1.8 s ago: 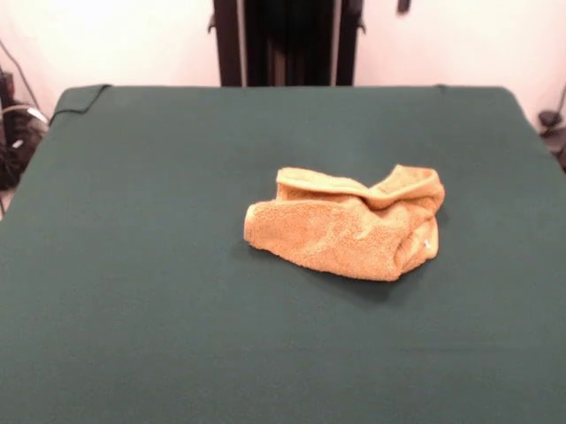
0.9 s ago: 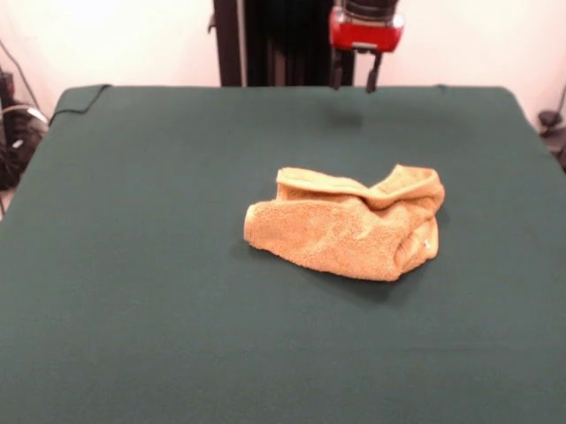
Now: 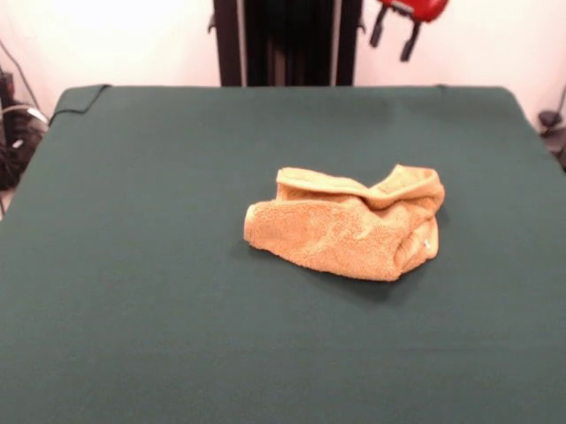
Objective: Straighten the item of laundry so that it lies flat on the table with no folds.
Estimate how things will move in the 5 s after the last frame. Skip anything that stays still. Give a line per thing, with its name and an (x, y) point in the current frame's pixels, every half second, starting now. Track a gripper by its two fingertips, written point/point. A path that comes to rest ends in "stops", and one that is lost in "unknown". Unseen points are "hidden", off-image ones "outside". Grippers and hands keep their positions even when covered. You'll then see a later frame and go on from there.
orange towel: (348, 224) (348, 224) (348, 224) (348, 224) (345, 229) (349, 241) (356, 252) stops
red gripper with black fingers: (373, 46)/(404, 60) (378, 40)/(409, 56) (355, 87)/(387, 106) (327, 137)/(358, 159) (299, 176)/(328, 198) (305, 195)/(337, 214) (344, 201)/(385, 216) (393, 196)/(440, 208) (422, 164)/(467, 178) (418, 140)/(459, 157) (392, 134)/(432, 152)

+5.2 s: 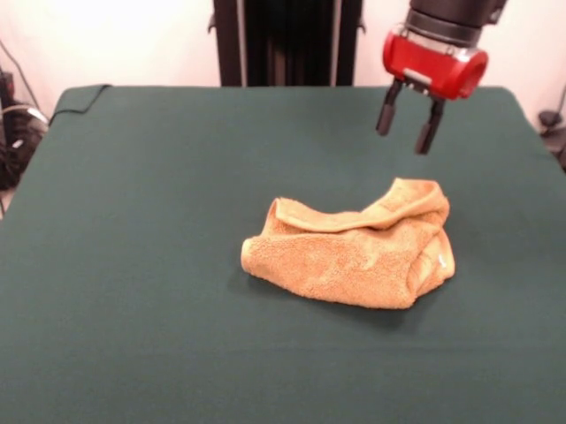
orange towel: (356, 252) (356, 252) (356, 252) (356, 252) (356, 252) (356, 252) (356, 252) (357, 252) (358, 249) (361, 245) (362, 214)
red gripper with black fingers: (381, 134)/(422, 153) (336, 155)/(373, 174) (324, 171)/(361, 191) (340, 189)/(378, 208) (354, 199)/(394, 217) (354, 209)/(391, 228) (353, 216)/(387, 236) (360, 221)/(389, 238) (381, 213)/(394, 222) (395, 196)/(408, 204) (390, 129)/(404, 136)

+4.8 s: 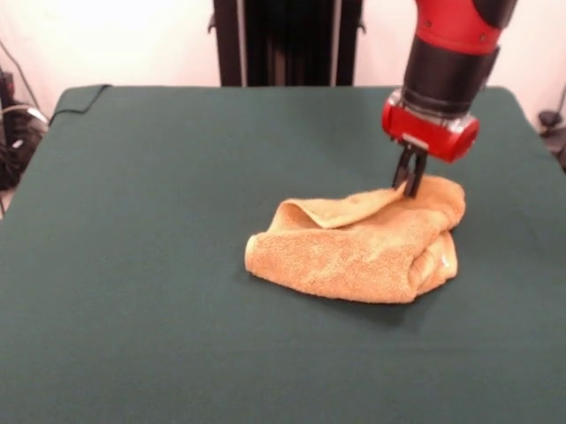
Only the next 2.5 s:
orange towel: (363, 243) (361, 185) (317, 151) (253, 132) (226, 132) (207, 128)
red gripper with black fingers: (396, 188)/(409, 196) (384, 70)/(398, 77) (301, 13)/(313, 20) outside (173, 0)/(183, 2) outside

